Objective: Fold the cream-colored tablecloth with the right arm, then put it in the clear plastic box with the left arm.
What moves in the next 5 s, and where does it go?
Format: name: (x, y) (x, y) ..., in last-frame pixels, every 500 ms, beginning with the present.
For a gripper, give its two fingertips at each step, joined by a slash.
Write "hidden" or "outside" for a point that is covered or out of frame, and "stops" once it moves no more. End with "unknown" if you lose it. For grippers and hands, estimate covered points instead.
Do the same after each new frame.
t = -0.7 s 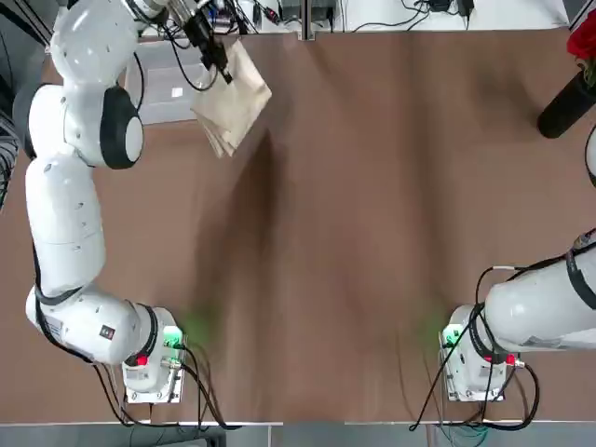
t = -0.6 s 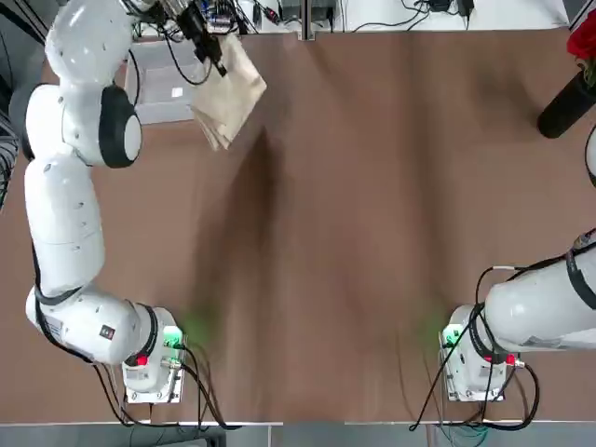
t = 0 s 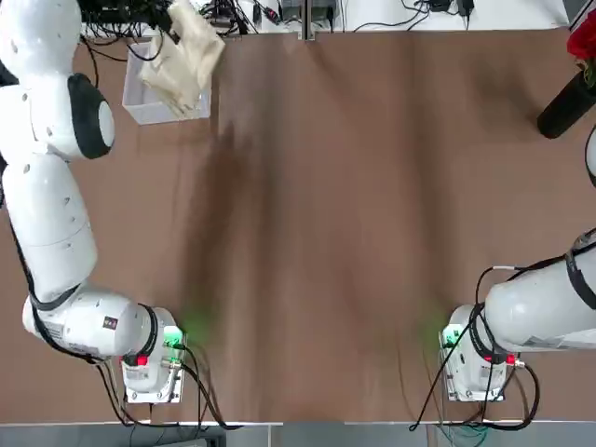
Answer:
cream-colored tablecloth: (183, 61) (163, 57) (155, 55) (161, 59) (165, 62) (165, 66) (165, 69) (168, 77) (171, 86) stops
left gripper: (178, 42)/(175, 38) (159, 42)/(157, 38) (153, 41)/(152, 37) (160, 46)/(158, 42) (165, 52)/(162, 48) (169, 50)/(159, 47) (174, 36)/(142, 36) outside outside outside outside

